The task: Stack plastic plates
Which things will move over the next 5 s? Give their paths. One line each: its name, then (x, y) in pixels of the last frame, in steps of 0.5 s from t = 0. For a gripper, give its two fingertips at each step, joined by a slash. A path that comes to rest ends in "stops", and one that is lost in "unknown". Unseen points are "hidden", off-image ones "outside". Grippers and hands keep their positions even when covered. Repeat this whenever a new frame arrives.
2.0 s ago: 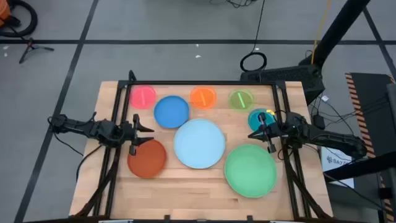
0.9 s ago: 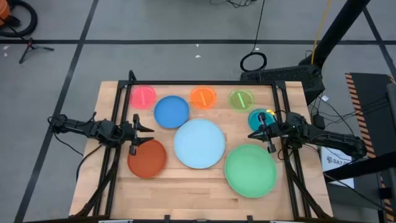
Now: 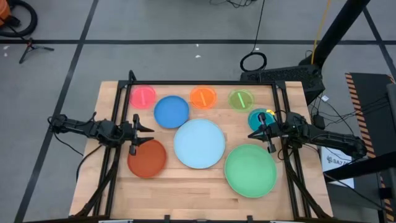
robot's left gripper: (154, 132)/(154, 138) (154, 132)/(154, 138) (154, 132)/(154, 138) (153, 129)/(152, 136) (141, 118)/(141, 125) (142, 119)/(142, 127) (139, 109)/(141, 116) (131, 101)/(133, 108) stops
robot's right gripper: (248, 138)/(247, 137) (248, 138)/(247, 137) (247, 136)/(247, 136) (246, 126)/(246, 126) (240, 126)/(240, 126) (235, 131)/(235, 131) (243, 144)/(243, 143) (239, 143)/(239, 142) (238, 141)/(238, 140) (242, 143)/(242, 139) (246, 147)/(245, 139)

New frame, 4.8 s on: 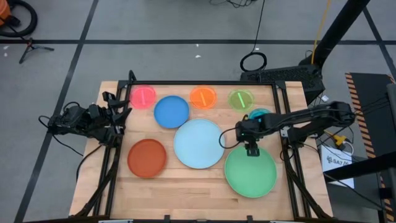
large green plate: (251, 170) (251, 172) (252, 173) (252, 175) (232, 167) (212, 153) (197, 141) stops
robot's right gripper: (245, 146)/(244, 138) (246, 148)/(246, 141) (247, 147)/(246, 146) (252, 149)/(252, 149) (235, 141)/(235, 141) (214, 126)/(214, 126) (210, 122)/(210, 122) (214, 122)/(214, 122) (213, 122)/(213, 121) stops

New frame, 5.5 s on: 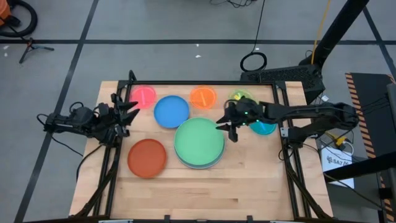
robot's left gripper: (139, 102)/(141, 109) (148, 96)/(151, 100) (155, 95)/(160, 100) (164, 99)/(165, 104) (162, 93)/(163, 98) (165, 95)/(166, 100) (165, 97)/(166, 102) (165, 97)/(166, 102) (165, 97)/(166, 101) (165, 98)/(165, 99) (164, 96)/(165, 97)
robot's right gripper: (216, 127)/(217, 122) (224, 124)/(224, 119) (227, 126)/(227, 121) stops

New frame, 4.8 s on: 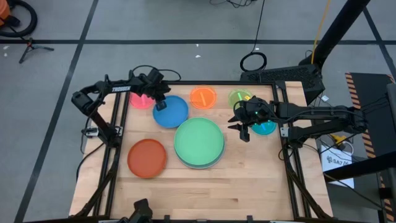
dark blue plate: (170, 111) (169, 106) (172, 101) (182, 113) (192, 127) (196, 133) (198, 136) stops
robot's left gripper: (165, 98)/(165, 99) (162, 90)/(162, 91) (160, 82)/(161, 83) (174, 97)/(174, 98) (182, 110)/(182, 111) (188, 115)/(188, 116) (191, 118)/(191, 119) stops

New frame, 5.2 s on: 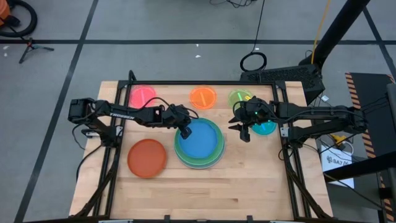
robot's left gripper: (190, 120)/(191, 122) (187, 119)/(189, 124) (181, 122)/(183, 127) (170, 125)/(171, 131) (170, 124)/(171, 130) (164, 129)/(164, 135) (161, 130)/(160, 137) (156, 133)/(155, 140) (153, 136)/(152, 142) stops

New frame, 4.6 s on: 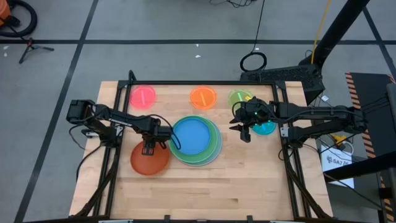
rust red plate: (150, 157) (149, 157) (147, 159) (153, 160) (161, 159) (177, 148) (189, 131) (189, 132) (189, 133) (189, 135) (190, 137)
robot's left gripper: (152, 137)/(151, 143) (151, 139)/(151, 142) (150, 141)/(150, 142) (152, 140)/(152, 141) (159, 138)/(159, 139) (171, 128)/(171, 129) (176, 116)/(177, 116) stops

